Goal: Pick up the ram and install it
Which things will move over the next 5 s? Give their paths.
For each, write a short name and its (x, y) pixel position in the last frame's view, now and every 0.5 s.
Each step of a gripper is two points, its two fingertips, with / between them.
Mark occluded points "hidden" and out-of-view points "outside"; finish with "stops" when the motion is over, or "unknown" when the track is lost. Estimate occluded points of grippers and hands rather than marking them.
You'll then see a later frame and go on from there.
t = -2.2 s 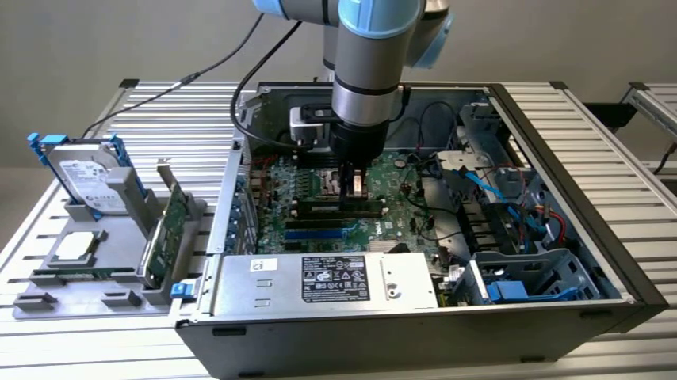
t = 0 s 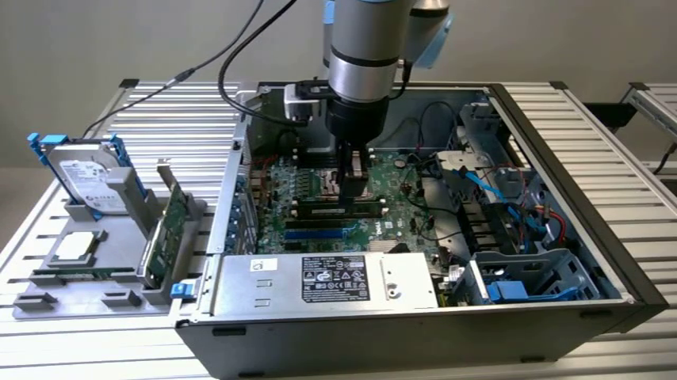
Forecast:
gripper: (342, 183)/(345, 203) (342, 186)/(344, 200) (343, 192)/(343, 195) (343, 193)/(343, 194) (343, 193)/(343, 194) (343, 194)/(343, 194) (341, 198)/(341, 198) stops

